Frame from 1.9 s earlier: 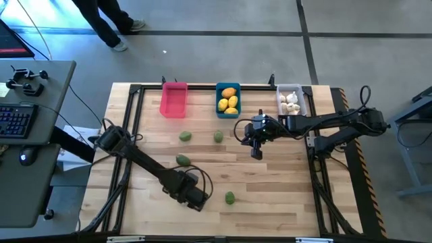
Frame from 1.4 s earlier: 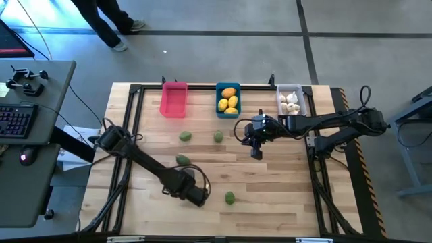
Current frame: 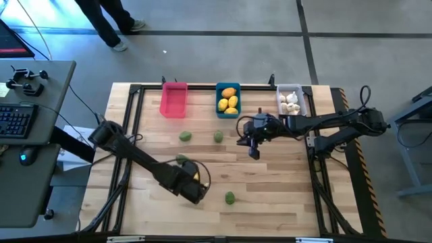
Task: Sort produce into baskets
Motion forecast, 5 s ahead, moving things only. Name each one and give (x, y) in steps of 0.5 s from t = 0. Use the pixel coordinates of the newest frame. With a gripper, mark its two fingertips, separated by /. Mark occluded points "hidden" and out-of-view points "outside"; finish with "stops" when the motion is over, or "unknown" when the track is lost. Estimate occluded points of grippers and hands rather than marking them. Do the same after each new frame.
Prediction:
yellow mango: hidden hidden (202, 156) (204, 141) (207, 129) (209, 123) (208, 120) (207, 116) (206, 120) stops
robot's left gripper: (191, 182)/(195, 184) (202, 168)/(205, 172) (201, 157)/(203, 161) (202, 143)/(203, 147) (210, 129)/(210, 132) (211, 126)/(210, 128) (209, 118)/(209, 121) (209, 118)/(208, 122) (208, 122)/(207, 125) stops
robot's right gripper: (238, 144)/(238, 143) (231, 141)/(231, 140) (230, 138)/(230, 136) (227, 130)/(228, 127) (224, 121)/(227, 116) (225, 116)/(228, 113) (226, 111)/(229, 108) (212, 116)/(217, 111) (207, 117)/(211, 111) (205, 119)/(210, 112) (198, 121)/(202, 114)

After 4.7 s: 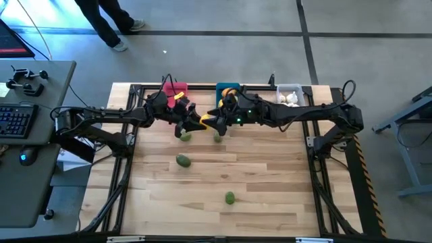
yellow mango: (205, 122) (205, 121) (205, 121) (205, 117) hidden hidden hidden hidden hidden (223, 97) (223, 97)
robot's left gripper: (208, 123)/(206, 126) (208, 123)/(206, 126) (208, 123)/(206, 127) (209, 117)/(207, 122) (208, 120)/(207, 125) (203, 120)/(203, 123) (195, 119)/(195, 119) (191, 118)/(191, 118) (191, 118)/(191, 118) (191, 120)/(191, 120) (186, 137)/(186, 137)
robot's right gripper: (204, 121)/(208, 113) (198, 120)/(202, 114) (200, 119)/(202, 116) (201, 111)/(203, 108) (204, 97)/(206, 95) (219, 89)/(223, 87) (222, 87)/(226, 86) (220, 92)/(227, 90) (223, 93)/(231, 90) (219, 110)/(219, 110) (210, 124)/(210, 124)

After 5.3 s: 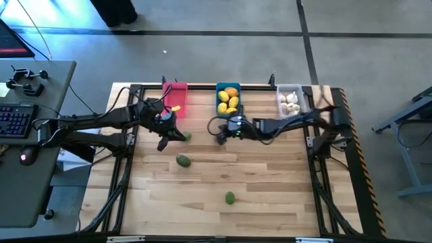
dark green avocado: (183, 161) (183, 161) (183, 161) (183, 161) (183, 161) (183, 161) (184, 161) (182, 147) (177, 117) hidden hidden
robot's left gripper: (186, 140)/(186, 140) (181, 149)/(180, 150) (179, 152)/(178, 158) (179, 150)/(177, 158) (182, 152)/(178, 162) (184, 152)/(180, 162) (185, 156)/(180, 166) (182, 152)/(180, 159) (176, 113)/(179, 118) (177, 96)/(182, 97) (178, 95)/(182, 95)
robot's right gripper: (218, 126)/(218, 126) (240, 120)/(240, 120) (240, 120)/(240, 120) (240, 120)/(240, 120) (240, 121)/(240, 121) (240, 122)/(240, 122) (242, 123)/(242, 123) (243, 122)/(243, 122) stops

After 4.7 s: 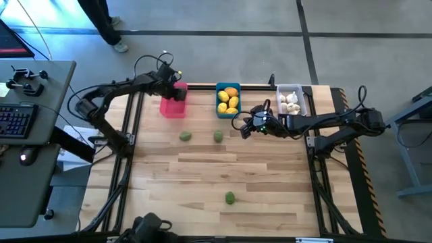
small green avocado: (185, 136) (185, 136) (185, 136) (185, 136) (185, 136) (185, 136) (185, 136) (185, 136) (185, 136) (185, 136) (183, 125)
robot's left gripper: (177, 97)/(181, 98) (181, 95)/(186, 96) (180, 94)/(187, 95) (177, 91)/(183, 92) (176, 79)/(177, 80) (182, 100)/(182, 100) (180, 133)/(180, 135) (180, 132)/(184, 140) (183, 132)/(186, 139) (182, 134)/(185, 141) (182, 129)/(184, 132)

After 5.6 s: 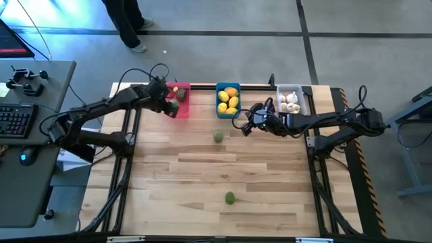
robot's left gripper: (170, 108)/(173, 109) (168, 107)/(171, 108) (168, 107)/(171, 108) (165, 104)/(170, 106) (167, 101)/(172, 103) (163, 99)/(170, 102) (166, 100)/(171, 103) (181, 102)/(181, 102) (182, 107)/(182, 107) (182, 107)/(182, 107) (178, 107)/(178, 108)
robot's right gripper: (245, 114)/(245, 114) (245, 114)/(245, 114) (245, 114)/(245, 114) (243, 118)/(243, 118) (243, 118)/(243, 118) (241, 121)/(243, 120) (238, 126)/(241, 121) (234, 132)/(239, 125) (218, 134)/(229, 129) (213, 138)/(225, 134) (213, 141)/(221, 138)

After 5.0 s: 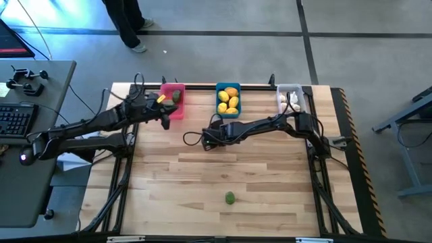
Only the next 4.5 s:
small green avocado: hidden hidden (187, 97) (179, 96) (178, 99) (178, 100) (178, 104) (177, 108) stops
robot's left gripper: (178, 107)/(178, 108) (163, 100)/(163, 100) (157, 98)/(157, 98) (156, 97)/(156, 97) (155, 97)/(155, 97) (155, 97)/(155, 97) (155, 97)/(155, 97) (156, 99)/(156, 99) stops
robot's right gripper: (213, 141)/(221, 138) (195, 128)/(198, 126) (190, 96)/(193, 95) (178, 100)/(181, 99) (178, 101)/(181, 101) (179, 103)/(182, 102) (176, 104)/(183, 101) (182, 104)/(182, 104) (183, 126)/(183, 126) (184, 142)/(184, 142)

